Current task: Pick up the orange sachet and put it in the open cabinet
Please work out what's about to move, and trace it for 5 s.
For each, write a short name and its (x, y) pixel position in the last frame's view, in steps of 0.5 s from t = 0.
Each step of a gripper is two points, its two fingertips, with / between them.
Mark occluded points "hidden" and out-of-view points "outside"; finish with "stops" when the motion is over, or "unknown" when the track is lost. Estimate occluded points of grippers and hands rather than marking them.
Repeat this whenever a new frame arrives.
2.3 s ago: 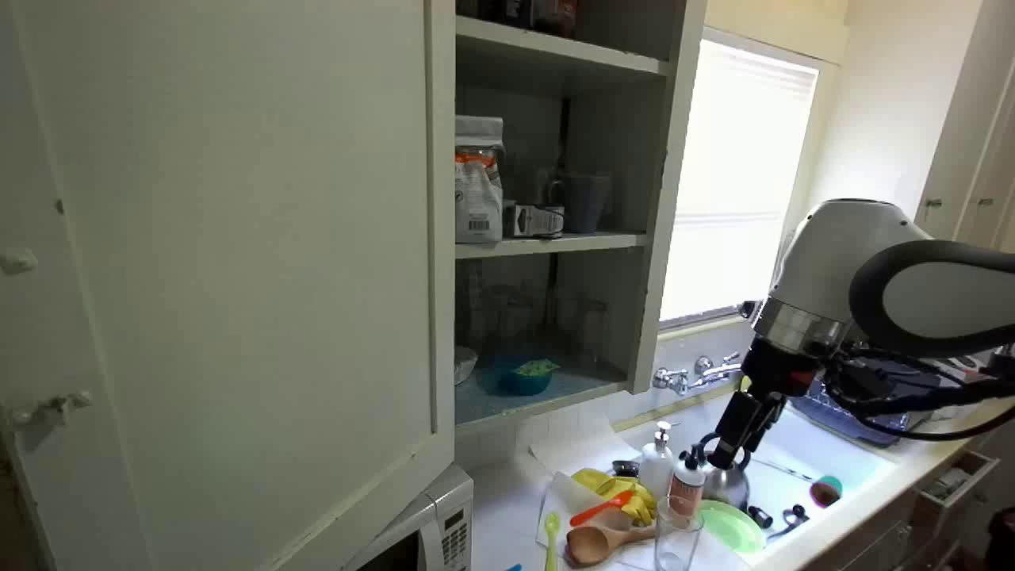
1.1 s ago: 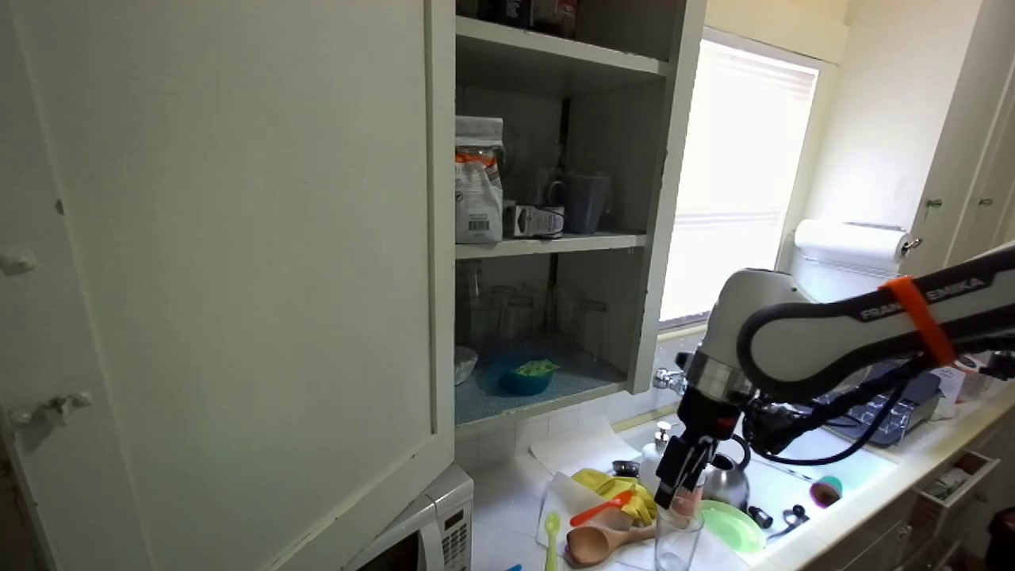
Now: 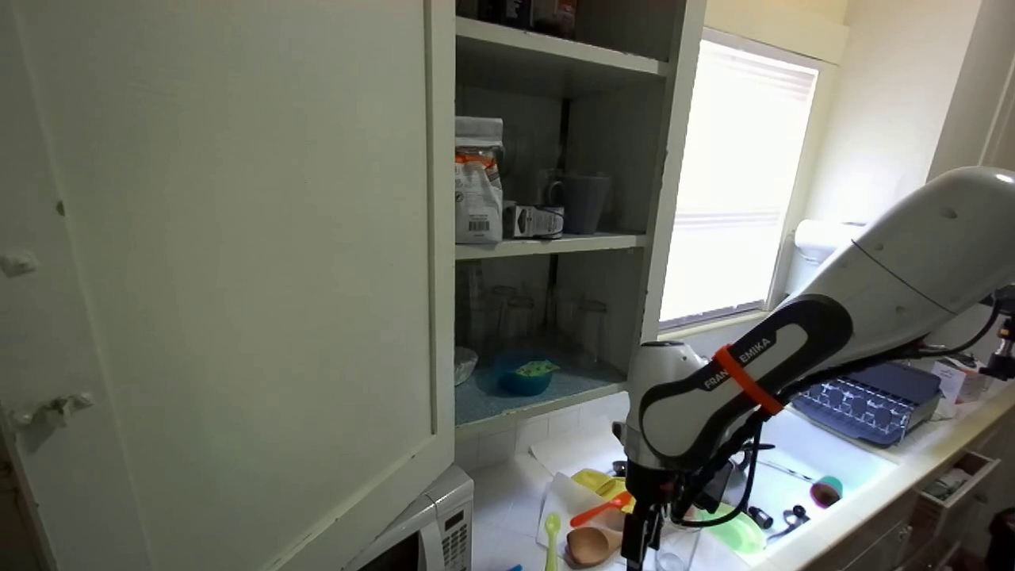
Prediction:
gripper: (652, 547)/outside (597, 561)/outside outside outside outside outside outside outside (533, 569)/outside outside outside

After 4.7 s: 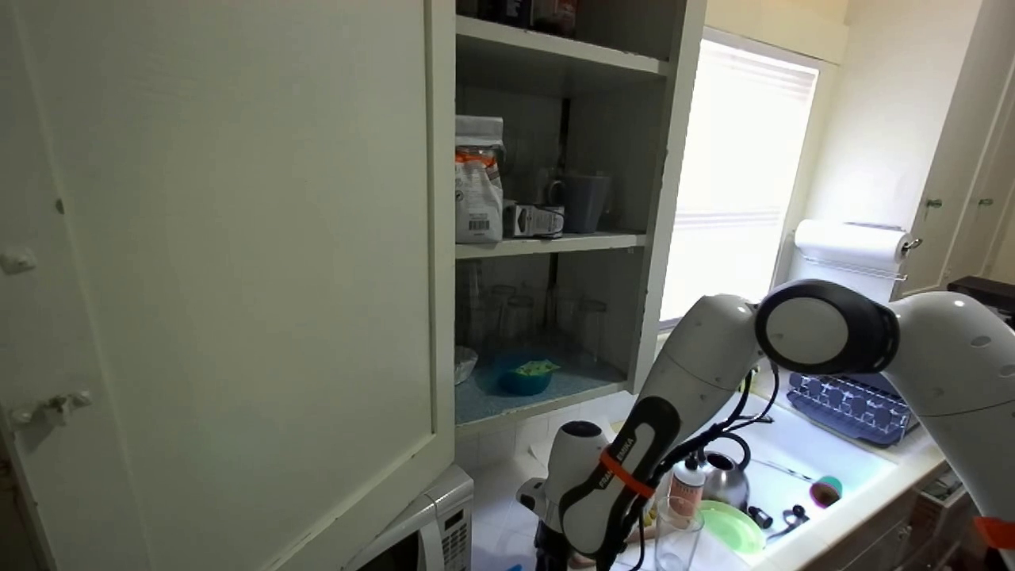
orange sachet: hidden hidden hidden hidden hidden hidden hidden hidden (507, 563) (510, 522) (520, 512)
gripper: outside outside outside outside outside outside outside outside (540, 563)/(541, 568) (528, 493)/(528, 497) (528, 495)/(528, 500)

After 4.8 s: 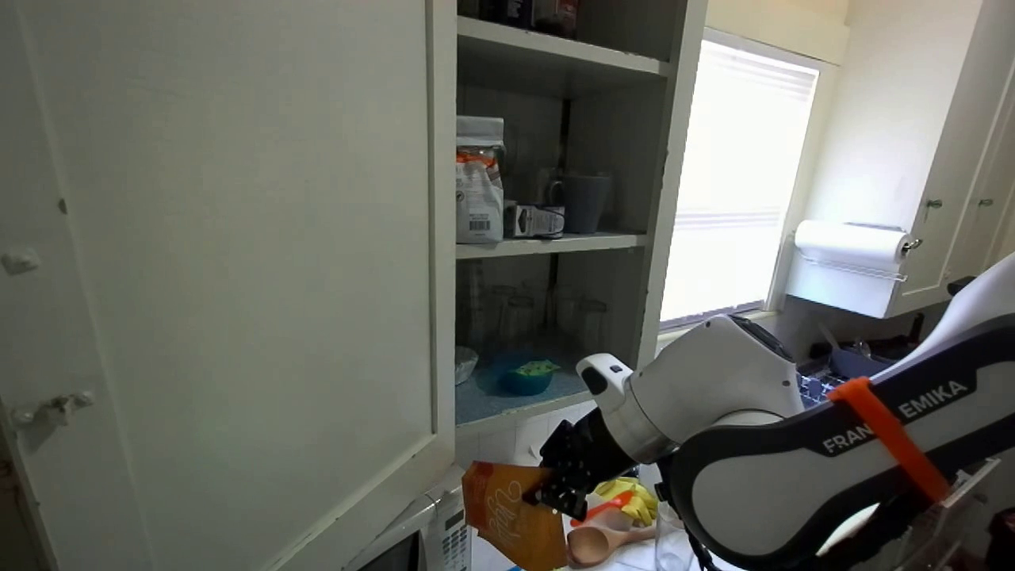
orange sachet: (515, 512) (527, 511) (544, 469) (550, 452) (557, 404) (536, 365) (542, 362) (525, 357) (514, 358) (504, 359) (498, 363)
gripper: (528, 494)/(528, 499) (541, 494)/(541, 499) (558, 456)/(558, 460) (569, 400)/(569, 405) (572, 330)/(572, 335) (550, 316)/(550, 320) (543, 312)/(542, 316) (527, 307)/(526, 311) (506, 305)/(505, 309) (504, 309)/(504, 313) (503, 319)/(503, 323)

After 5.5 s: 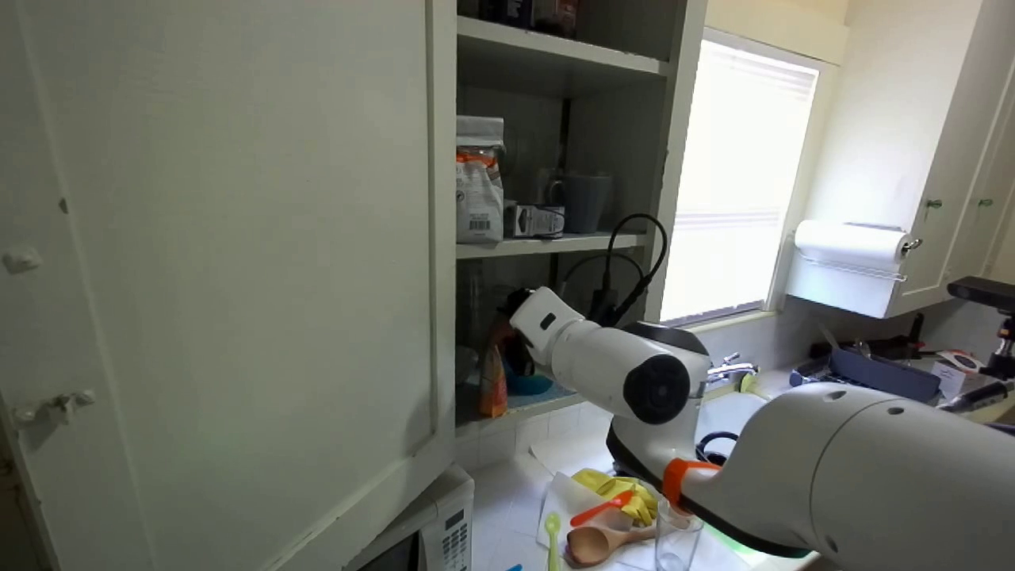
gripper: (501, 314)/(500, 336) (495, 299)/(493, 348) (494, 295)/(489, 347) (510, 293)/(500, 348) (530, 299)/(517, 355) (545, 339)/(534, 374) (544, 389)/(542, 394) (523, 400)/(522, 400) (519, 400)/(519, 401) (509, 393)/(509, 394) (501, 391)/(501, 391)

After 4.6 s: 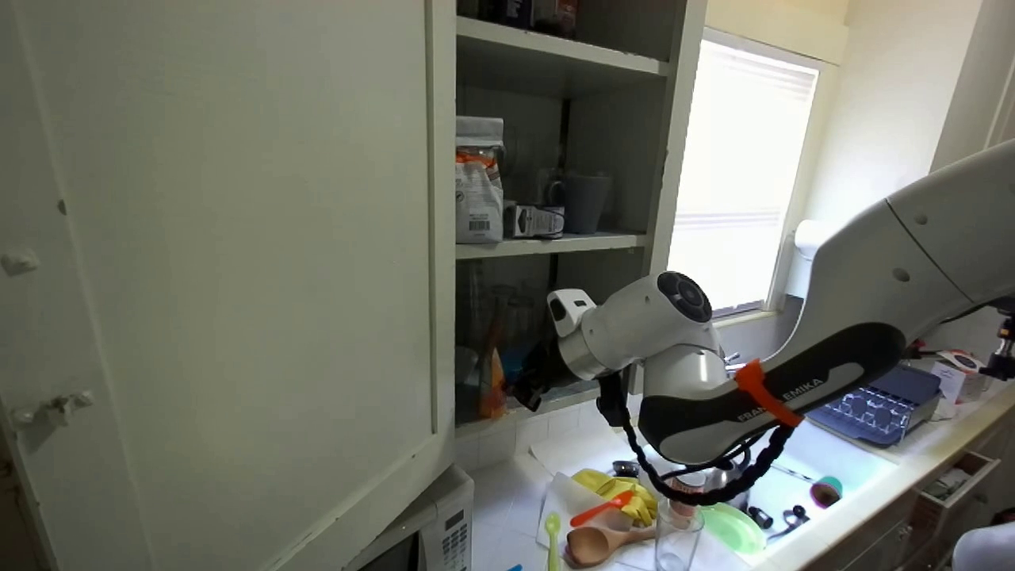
gripper: (507, 391)/(507, 391) (500, 392)/(499, 392) (494, 394)/(494, 395) (487, 383)/(487, 384) (485, 401)/(485, 401) (487, 403)/(486, 403) (489, 417)/(489, 417) (488, 407)/(488, 407) (487, 393)/(487, 393) (494, 386)/(494, 386) (499, 389)/(499, 389)

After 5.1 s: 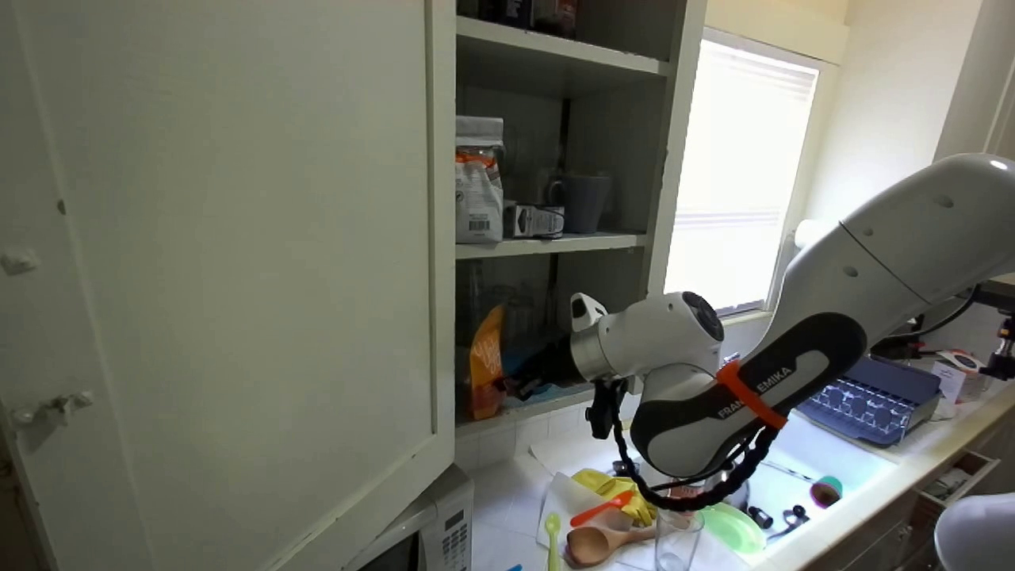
orange sachet: (487, 365) (487, 365) (487, 365) (487, 365) (487, 365) (487, 365) (482, 364) (477, 363) (473, 362) (461, 357) (461, 357)
gripper: (498, 388)/(498, 389) (496, 386)/(496, 386) (498, 386)/(497, 387) (497, 387)/(497, 387) (497, 387)/(497, 387) (495, 381)/(494, 381) (494, 377)/(493, 377) (496, 372)/(495, 372) (495, 377)/(495, 377) (465, 402)/(465, 402) (469, 413)/(468, 413)

